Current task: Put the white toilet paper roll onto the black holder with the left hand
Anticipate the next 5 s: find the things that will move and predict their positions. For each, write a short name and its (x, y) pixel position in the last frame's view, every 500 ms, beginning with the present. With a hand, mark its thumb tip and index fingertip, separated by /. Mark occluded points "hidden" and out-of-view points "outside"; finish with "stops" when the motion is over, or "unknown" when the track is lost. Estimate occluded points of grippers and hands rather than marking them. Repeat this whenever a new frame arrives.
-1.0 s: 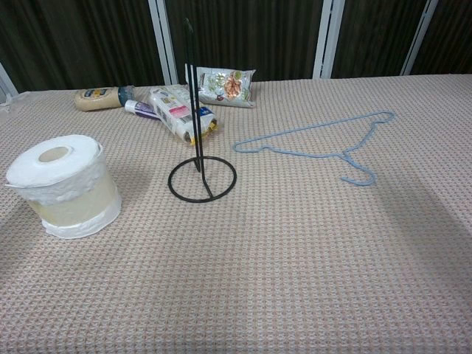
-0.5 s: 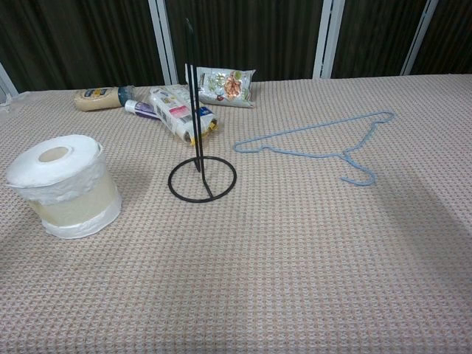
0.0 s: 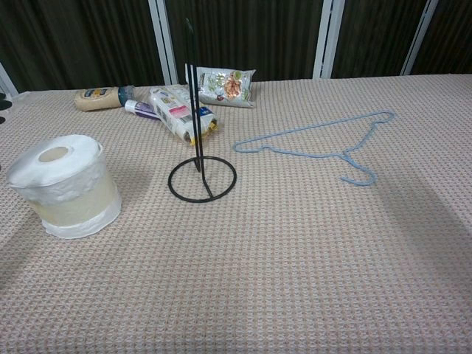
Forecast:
white toilet paper roll: (67, 187) (67, 187) (71, 185) (70, 184) (36, 103) hidden (162, 1) (173, 3) (184, 19) (183, 59) (199, 154)
left robot hand: (0, 168)/(11, 104) (33, 181)/(37, 118) (57, 184)/(59, 123) (61, 185)/(69, 135) outside outside outside outside outside (175, 4)/(176, 0) (164, 7)/(159, 0)

